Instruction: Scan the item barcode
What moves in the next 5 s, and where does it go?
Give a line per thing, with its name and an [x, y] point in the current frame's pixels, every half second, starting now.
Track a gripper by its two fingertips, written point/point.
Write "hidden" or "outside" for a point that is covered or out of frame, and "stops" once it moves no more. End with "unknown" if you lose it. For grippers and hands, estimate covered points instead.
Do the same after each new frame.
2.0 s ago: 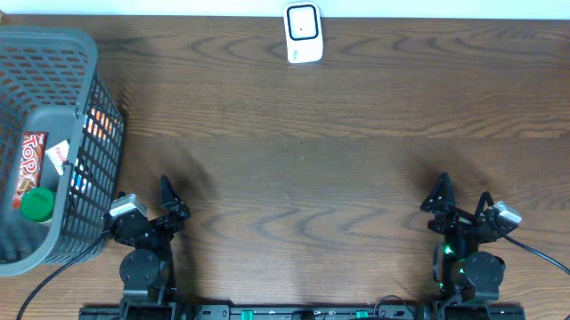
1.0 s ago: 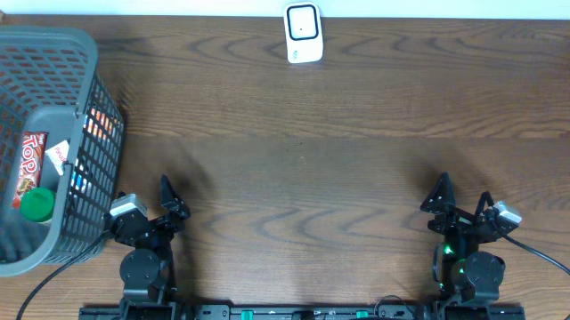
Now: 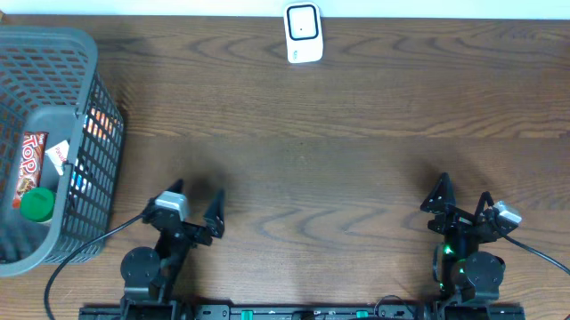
green-lidded jar: [37, 205] [37, 205] [37, 205] [37, 205] [37, 205] [37, 205] [37, 205] [38, 205] [45, 192] [77, 128] [108, 64]
robot's left gripper: [181, 181]/[219, 189] [179, 150]/[221, 160] [170, 132]/[213, 132] [8, 129]/[40, 86] outside [4, 224]/[11, 181] [19, 224]/[26, 183] [40, 230]/[50, 192] [48, 227]/[56, 201] [9, 167]/[9, 134] [95, 73]/[101, 40]

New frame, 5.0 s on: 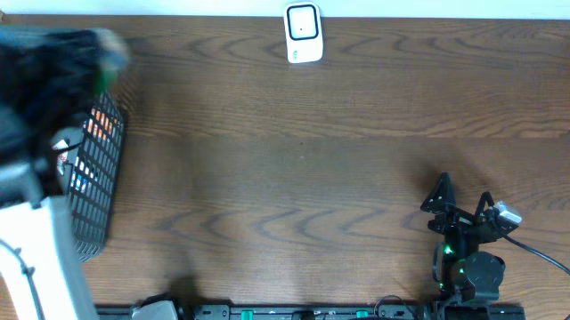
green-lidded jar: [108, 64] [256, 113] [285, 162] stops
white medicine box: [69, 165] [69, 165] [69, 165] [69, 165] [69, 165] [69, 165] [69, 165] [69, 165] [57, 161] [21, 147] [66, 148]
robot's left gripper: [95, 73]/[101, 40] [240, 121]/[261, 100] [270, 168]/[290, 152] [273, 172]/[299, 144] [140, 112]/[172, 67] outside/[0, 110] [30, 180]/[58, 144] [54, 183]/[83, 152] [67, 180]/[82, 165] outside [40, 96]/[65, 62]

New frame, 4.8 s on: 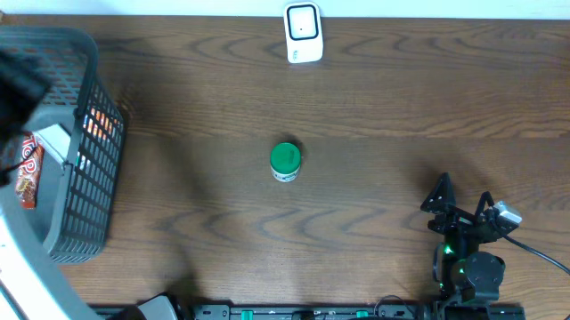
white medicine box: [64, 149] [69, 147] [69, 147] [69, 148] [69, 148] [68, 148] [34, 133] [126, 109] [263, 102] [349, 150] [359, 166]
robot's left gripper: [24, 93]/[44, 64] outside/[12, 68] [25, 142]/[60, 113] [48, 153]/[82, 130] [54, 154]/[87, 133] [63, 155]/[78, 146] [11, 132]/[28, 118] [71, 95]/[86, 77] [266, 94]/[288, 89] [344, 152]/[363, 145] [345, 167]/[366, 145]

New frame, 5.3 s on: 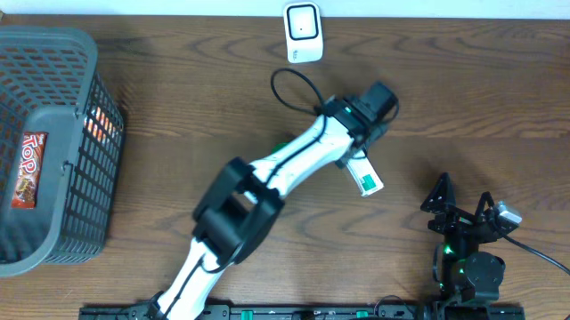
red candy bar: [29, 170] hidden [29, 170] [29, 170] [29, 170] [29, 170] [29, 170] [34, 169] [33, 154] [48, 65] [315, 122]
robot's left gripper: [343, 150]/[370, 126] [196, 56]/[239, 25] outside/[10, 80] [2, 177]/[31, 134] [14, 172]/[55, 146] [8, 164]/[52, 144] [18, 174]/[60, 155] [29, 171]/[43, 164] [43, 159]/[45, 157] [47, 30]/[49, 30] [327, 127]/[329, 128]

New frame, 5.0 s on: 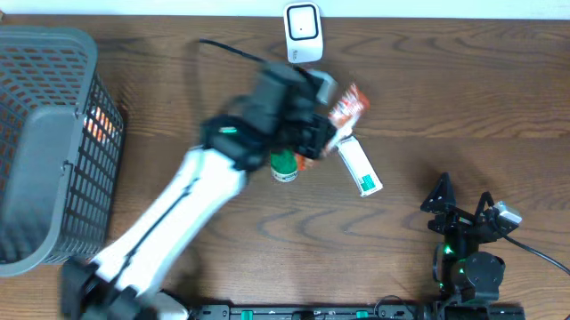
red candy bar: [332, 126] [333, 171] [337, 178] stops
small orange packet: [101, 124] [101, 124] [101, 124] hidden [101, 124] [101, 124] [98, 126] [99, 129] [58, 111] [100, 96] [317, 122]
robot's left gripper: [331, 131]/[333, 132] [329, 178]/[340, 171] [331, 82]/[379, 82] [35, 98]/[76, 52] outside/[13, 71] [65, 116]/[96, 91] [85, 132]/[111, 104] [96, 130]/[109, 116] [44, 131]/[54, 116] [103, 60]/[114, 47] [320, 114]/[339, 116]

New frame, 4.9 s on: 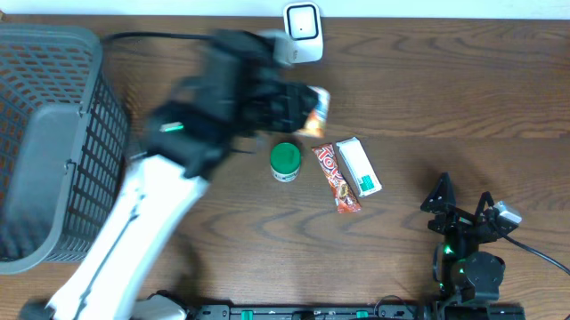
small orange packet: [313, 112] [335, 160] [357, 166] stops
robot's left gripper: [302, 102]/[322, 103] [335, 147]/[350, 154] [358, 151]/[369, 163] [351, 143]/[374, 173] [289, 99]/[328, 142] [24, 72]/[134, 92] outside/[65, 113] outside outside/[40, 221] [6, 207]/[94, 192] [65, 195]/[130, 181]
robot's right gripper: [446, 174]/[483, 192] [446, 174]/[483, 192] [446, 174]/[483, 192] [446, 174]/[483, 192] [446, 174]/[483, 192] [446, 174]/[483, 192] [446, 174]/[483, 192] [446, 174]/[483, 192] [443, 163]/[491, 163] [388, 113]/[438, 111] [333, 133]/[375, 122]

